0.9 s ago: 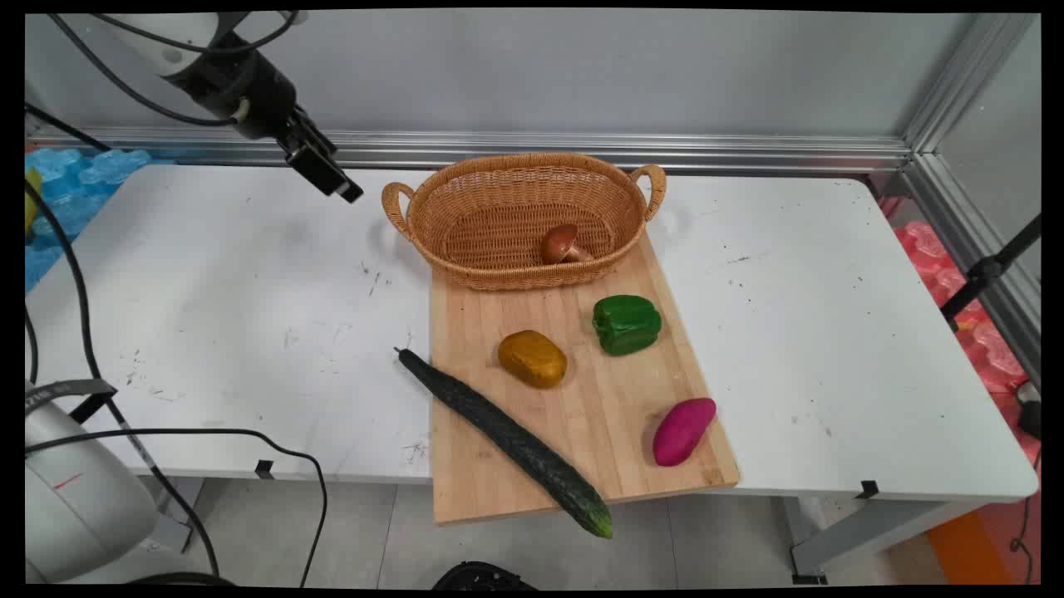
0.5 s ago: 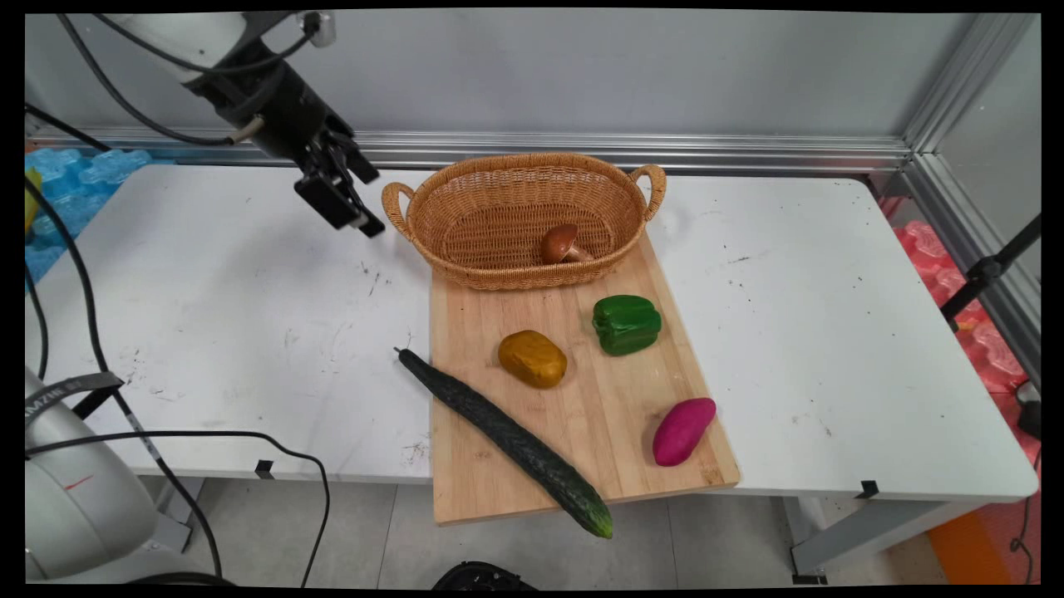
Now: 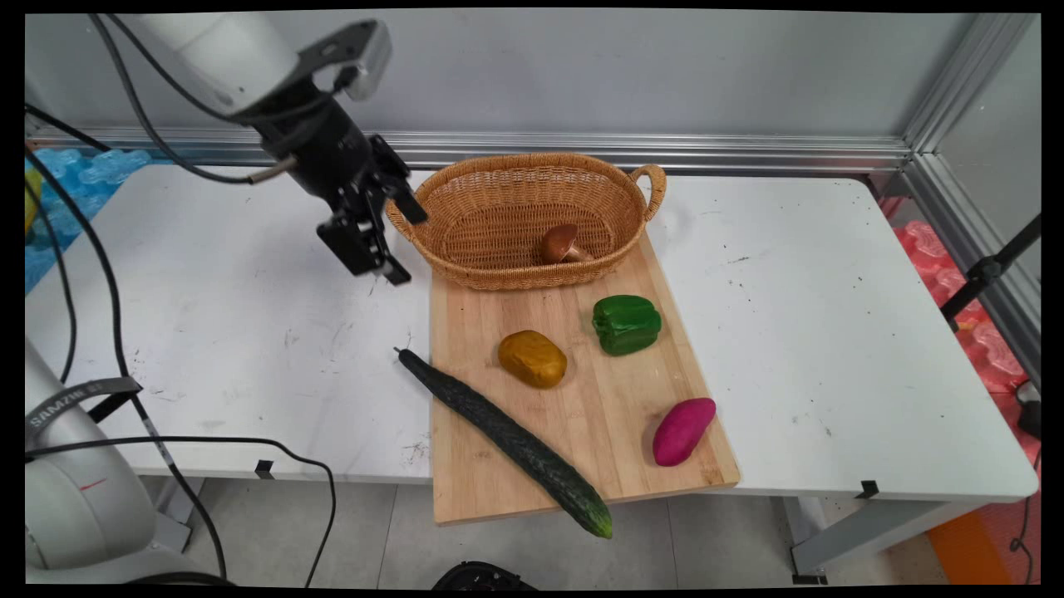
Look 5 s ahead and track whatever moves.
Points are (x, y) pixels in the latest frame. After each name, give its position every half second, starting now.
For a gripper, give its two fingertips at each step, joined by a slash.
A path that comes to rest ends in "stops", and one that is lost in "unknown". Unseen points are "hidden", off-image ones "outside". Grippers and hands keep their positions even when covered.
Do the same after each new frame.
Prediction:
yellow-brown potato: (532, 359) (532, 359) (532, 359) (532, 359) (532, 362) (534, 348) (535, 295) (521, 218) (496, 171) (475, 150) (458, 163)
black robot gripper: (402, 279)/(421, 218) (432, 346)/(474, 284) (465, 382)/(515, 326) (494, 382)/(539, 332) (515, 382)/(547, 347) (520, 366)/(547, 331) (521, 312)/(540, 277) (511, 231)/(522, 200) (494, 184)/(500, 158) (479, 163)/(477, 142) (467, 172)/(458, 154)

